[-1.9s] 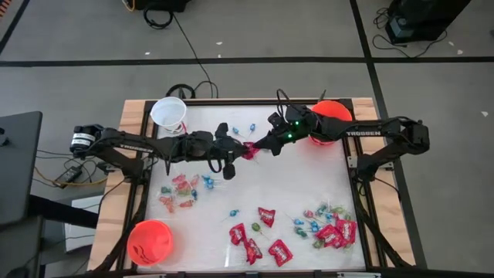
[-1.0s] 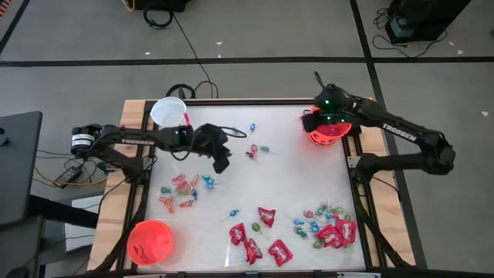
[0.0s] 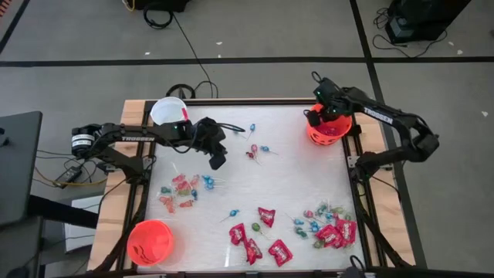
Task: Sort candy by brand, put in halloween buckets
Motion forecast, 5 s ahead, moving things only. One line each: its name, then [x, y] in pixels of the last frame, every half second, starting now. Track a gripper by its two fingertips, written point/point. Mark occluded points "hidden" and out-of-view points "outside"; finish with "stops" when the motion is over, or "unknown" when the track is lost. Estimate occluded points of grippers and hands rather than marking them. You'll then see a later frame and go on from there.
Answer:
red candy packet: [266, 216] [266, 216] [266, 216] [266, 216] [267, 207] [269, 186] [271, 164] [272, 147] [273, 136] [289, 122] [306, 121]
robot's left gripper: [226, 150]/[227, 153] [226, 153]/[227, 156] [237, 159]/[237, 163] [257, 191]/[254, 198] [266, 208]/[262, 216] [265, 209]/[264, 210] [270, 174]/[270, 175] [267, 142]/[267, 143] [265, 141]/[265, 142] [255, 143]/[256, 151] [252, 145]/[253, 153]
robot's right gripper: [324, 118]/[324, 118] [319, 118]/[322, 117] [320, 110]/[328, 109] [313, 123]/[318, 121] [305, 145]/[310, 139] [301, 153]/[306, 147] [290, 164]/[293, 158] [276, 145]/[279, 143] [266, 143]/[268, 142] [285, 123]/[286, 123] [323, 112]/[324, 112]

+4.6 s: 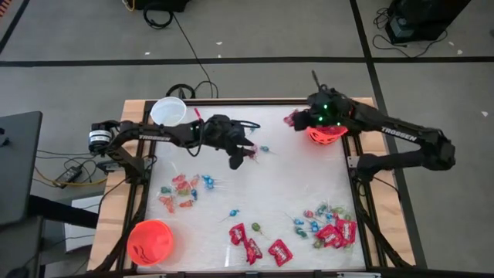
red candy packet: [293, 119] [310, 122] [326, 124] stops
red candy packet: [238, 234] [238, 234] [238, 234] [238, 234] [238, 234] [238, 234] [239, 234] [240, 231] [248, 214] [260, 189] [262, 183]
robot's left gripper: [253, 145]/[254, 153] [251, 143]/[253, 152] [250, 139]/[252, 148] [248, 142]/[249, 150] [242, 178]/[239, 184] [241, 210]/[236, 217] [241, 233]/[238, 241] [240, 234]/[240, 235] [251, 209]/[251, 209] [261, 187]/[261, 187] [262, 186]/[262, 186]
robot's right gripper: [293, 119]/[293, 119] [326, 113]/[327, 113] [322, 119]/[324, 119] [319, 120]/[324, 120] [314, 116]/[322, 115] [296, 151]/[301, 148] [293, 173]/[297, 166] [296, 182]/[300, 175] [289, 193]/[292, 186] [265, 196]/[267, 192] [263, 188]/[264, 187]

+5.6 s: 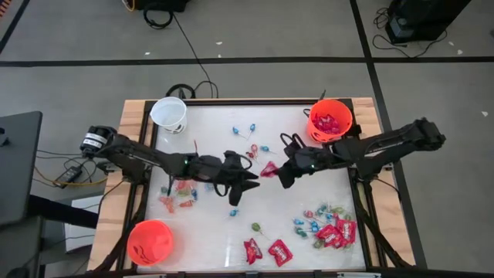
red candy packet: [269, 170] [290, 135] hidden [329, 123] stops
robot's left gripper: [258, 176]/[259, 183] [240, 161]/[242, 168] [236, 154]/[237, 161] [234, 146]/[235, 153] [233, 141]/[234, 148] [231, 140]/[232, 148] [232, 143]/[232, 151] [243, 179]/[240, 187] [249, 229]/[244, 237] [248, 238]/[243, 246] [249, 239]/[243, 246]
robot's right gripper: [274, 173]/[275, 172] [293, 138]/[294, 138] [320, 118]/[320, 118] [328, 118]/[329, 118] [325, 125]/[326, 125] [321, 126]/[325, 126] [320, 116]/[329, 117] [307, 129]/[312, 127] [299, 161]/[303, 156] [297, 171]/[301, 165] [298, 172]/[302, 166]

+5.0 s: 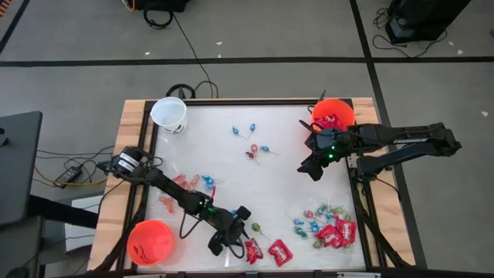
red candy packet: [252, 250] [257, 250] [267, 236] [270, 188] [271, 162] [273, 147] [307, 119] [326, 120] stops
robot's left gripper: [249, 239]/[243, 246] [256, 243]/[251, 250] [261, 237]/[261, 238] [263, 180]/[263, 180] [266, 157]/[266, 158] [265, 149]/[265, 151] [254, 137]/[255, 141] [235, 130]/[237, 135] [227, 135]/[228, 142] [225, 136]/[226, 142] [229, 135]/[231, 141]
robot's right gripper: [298, 172]/[302, 166] [299, 172]/[303, 166] [298, 172]/[302, 167] [289, 174]/[291, 165] [274, 167]/[276, 156] [274, 147]/[274, 147] [310, 112]/[310, 112] [330, 114]/[331, 114] [324, 120]/[325, 120] [320, 119]/[327, 120] [320, 105]/[330, 106]

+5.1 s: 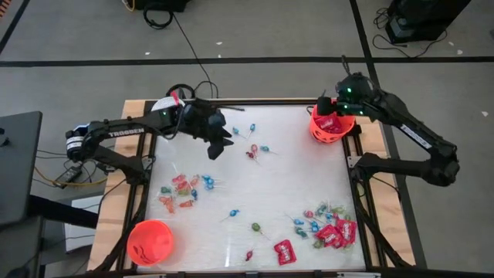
red candy packet: [285, 253] [285, 253] [285, 253] [285, 251] [284, 249] [284, 242] [284, 214] [284, 186] [285, 174] [290, 153] [311, 120]
robot's left gripper: [232, 138]/[234, 144] [253, 168]/[253, 176] [273, 219]/[270, 227] [280, 240]/[276, 248] [279, 244]/[274, 252] [278, 242]/[278, 243] [285, 203]/[285, 203] [276, 173]/[276, 173] [276, 173]/[276, 173] [269, 164]/[270, 170] [254, 133]/[256, 140]
robot's right gripper: [317, 107]/[326, 107] [297, 142]/[300, 138] [307, 170]/[311, 165] [309, 180]/[314, 174] [309, 186]/[314, 180] [309, 191]/[314, 185] [305, 195]/[309, 189] [290, 180]/[292, 174] [287, 179]/[289, 171] [290, 158]/[290, 158] [317, 117]/[317, 117]

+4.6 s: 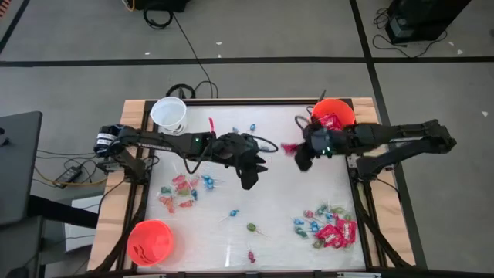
red candy packet: [291, 148] [316, 114] [324, 120] [332, 126] [331, 125] [331, 124] hidden [331, 124] stops
robot's left gripper: [265, 160]/[267, 167] [251, 129]/[252, 135] [243, 117]/[244, 123] [237, 117]/[237, 123] [236, 120]/[236, 126] [250, 123]/[249, 130] [277, 153]/[277, 160] [282, 165]/[282, 172] [282, 166]/[282, 173] [280, 169]/[281, 176] [277, 171]/[277, 178]
robot's right gripper: [294, 149]/[294, 149] [321, 113]/[321, 113] [327, 120]/[327, 120] [322, 126]/[323, 126] [321, 117]/[329, 118] [320, 111]/[327, 111] [309, 139]/[311, 136] [329, 189]/[330, 183] [334, 229]/[329, 219] [332, 241]/[327, 227] [326, 234]/[326, 233]

